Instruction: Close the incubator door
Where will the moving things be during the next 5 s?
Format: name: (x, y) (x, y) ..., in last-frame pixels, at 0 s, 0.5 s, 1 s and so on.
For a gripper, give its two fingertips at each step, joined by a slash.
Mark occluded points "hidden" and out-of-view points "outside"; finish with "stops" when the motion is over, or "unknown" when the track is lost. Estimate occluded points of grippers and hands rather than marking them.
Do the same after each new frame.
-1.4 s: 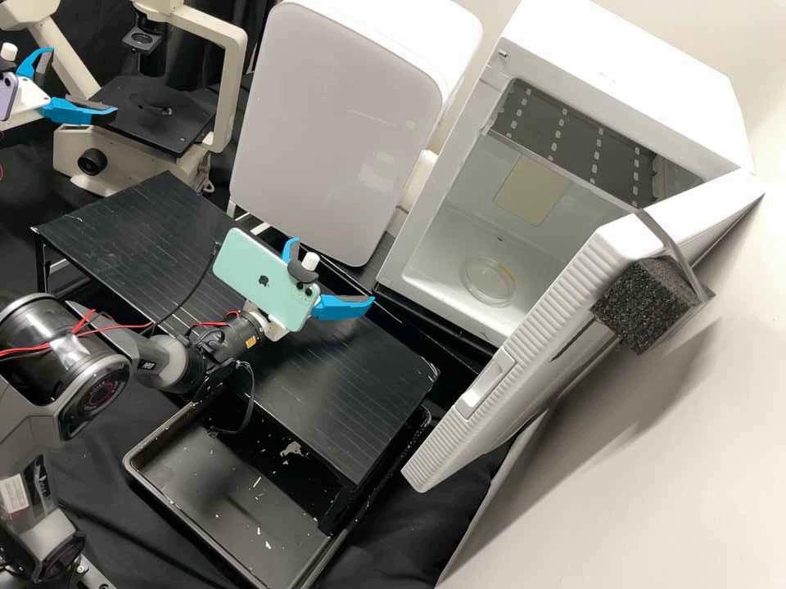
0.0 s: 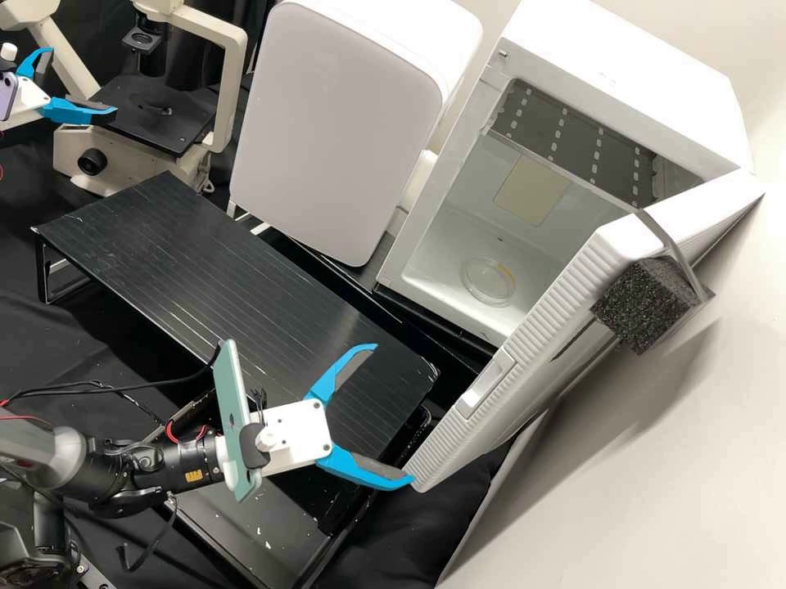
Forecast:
white incubator door with foam handle: (585, 324) (585, 324) (585, 324) (580, 318) (564, 299) (559, 293) (559, 293) (554, 285) (546, 258) (543, 245) (543, 238)
robot's right gripper: (405, 476)/(369, 347) (432, 497)/(406, 368) (448, 489)/(422, 364) (448, 473)/(418, 350) (408, 398)/(349, 280) (388, 363)/(315, 251) (423, 420)/(371, 305) (425, 392)/(368, 288) (398, 324)/(320, 234) (385, 293)/(301, 213) (383, 254)/(297, 184)

